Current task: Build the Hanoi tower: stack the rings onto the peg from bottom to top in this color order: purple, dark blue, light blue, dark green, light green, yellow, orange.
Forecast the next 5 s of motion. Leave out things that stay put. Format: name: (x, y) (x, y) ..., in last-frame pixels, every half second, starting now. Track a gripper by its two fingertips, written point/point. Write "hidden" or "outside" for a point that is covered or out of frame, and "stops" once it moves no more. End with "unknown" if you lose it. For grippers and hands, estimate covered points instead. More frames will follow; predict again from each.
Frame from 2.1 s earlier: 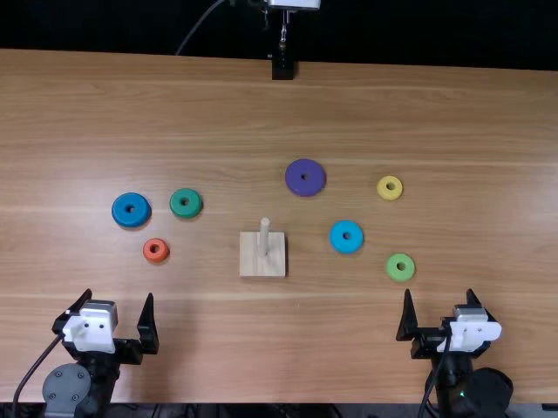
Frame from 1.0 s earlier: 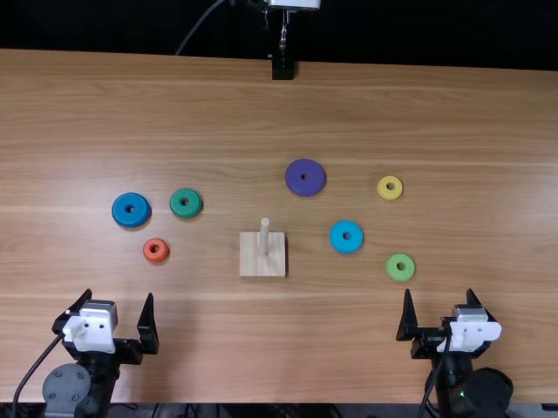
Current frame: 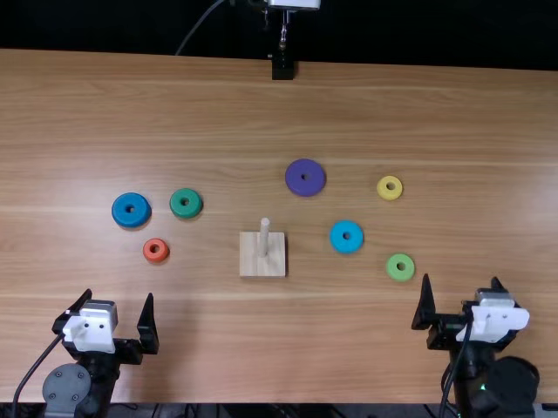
purple ring: (305, 177) (305, 177) (305, 177) (305, 177) (305, 177) (305, 177) (305, 177) (306, 177) (309, 176) (309, 175) (291, 177)
robot's right gripper: (426, 274)/(491, 275) (403, 198)/(471, 191) (326, 175)/(382, 155) (293, 159)/(344, 158) (282, 162)/(330, 159) (280, 174)/(326, 170) (280, 174)/(326, 170) (283, 178)/(328, 174) (287, 178)/(325, 175) (290, 177)/(329, 169) (271, 190)/(313, 172)

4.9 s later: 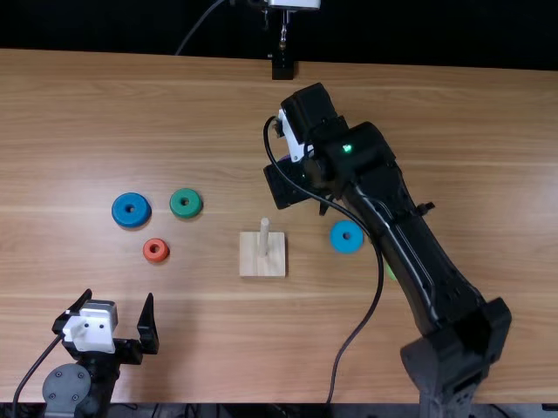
purple ring: (294, 174) (274, 194) (269, 211) (268, 212) (266, 217) (266, 221) (259, 216) (260, 220) (262, 231) (262, 252) (262, 252)
robot's right gripper: (272, 187)/(314, 170) (255, 212)/(297, 188) (250, 230)/(292, 203) (249, 231)/(290, 204) (247, 236)/(288, 209) (248, 239)/(288, 212) (240, 234)/(280, 206) (242, 237)/(281, 210) (239, 239)/(284, 208) (222, 214)/(270, 182) (314, 151)/(372, 134)

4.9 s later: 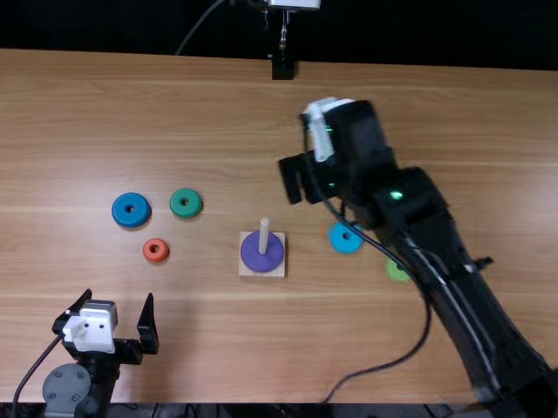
robot's left gripper: (95, 292)/(152, 296) (95, 292)/(152, 296) (95, 292)/(152, 296) (95, 292)/(152, 296) (95, 292)/(152, 296) (95, 292)/(152, 296) (95, 292)/(152, 296) (90, 297)/(147, 298) (65, 232)/(126, 227) (80, 213)/(134, 204) (91, 216)/(143, 212)
robot's right gripper: (282, 164)/(336, 143) (376, 180)/(436, 173) (423, 247)/(484, 250) (416, 279)/(473, 283) (410, 287)/(467, 289) stops

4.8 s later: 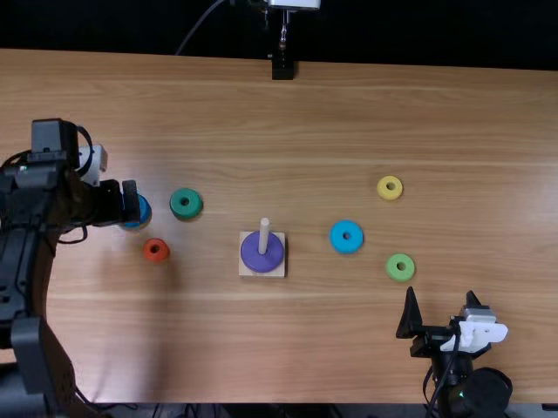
dark blue ring: (131, 210) (131, 210) (131, 210) (131, 210) (131, 210) (130, 207) (128, 202) (124, 208) (163, 214) (197, 214) (227, 215)
robot's left gripper: (85, 218)/(138, 208) (104, 218)/(155, 222) (105, 211)/(155, 216) (106, 212)/(156, 217) (111, 207)/(160, 211) (115, 208)/(150, 210) (113, 200)/(150, 202) (105, 204)/(146, 210) (145, 205)/(186, 218) (185, 201)/(228, 213) (214, 207)/(257, 218)

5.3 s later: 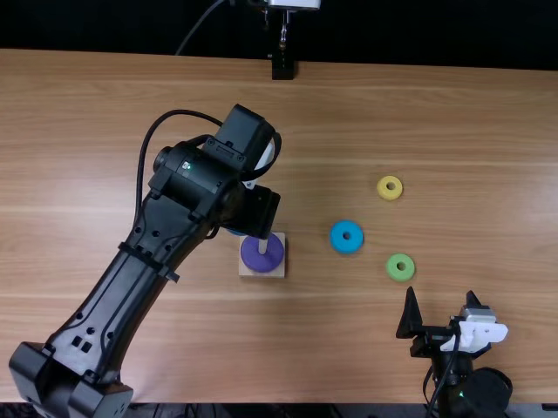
dark blue ring: (240, 216) (255, 218) (260, 221) (263, 224) (264, 239) (263, 249) stops
robot's left gripper: (223, 206)/(266, 218) (238, 209)/(281, 221) (240, 211)/(283, 223) (246, 216)/(288, 229) (243, 215)/(291, 230) (233, 205)/(287, 219) (171, 142)/(230, 142) (101, 168)/(160, 160) (76, 245)/(136, 239) (76, 278)/(137, 278) (76, 282)/(136, 283)

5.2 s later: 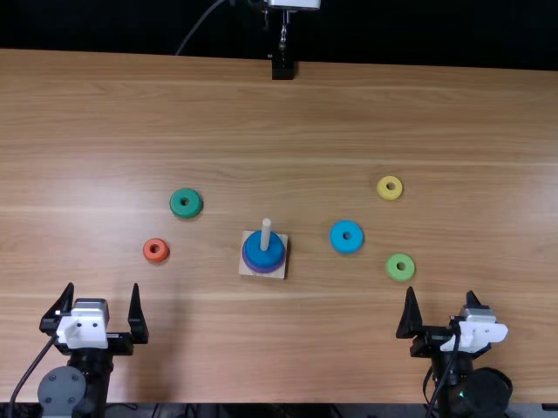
robot's right gripper: (409, 288)/(466, 291) (409, 288)/(466, 291) (409, 288)/(466, 291) (409, 289)/(466, 291) (418, 281)/(478, 284) (410, 223)/(473, 220) (345, 214)/(398, 200) (323, 227)/(372, 218) (320, 236)/(367, 228) (321, 238)/(365, 231) (327, 237)/(359, 232)

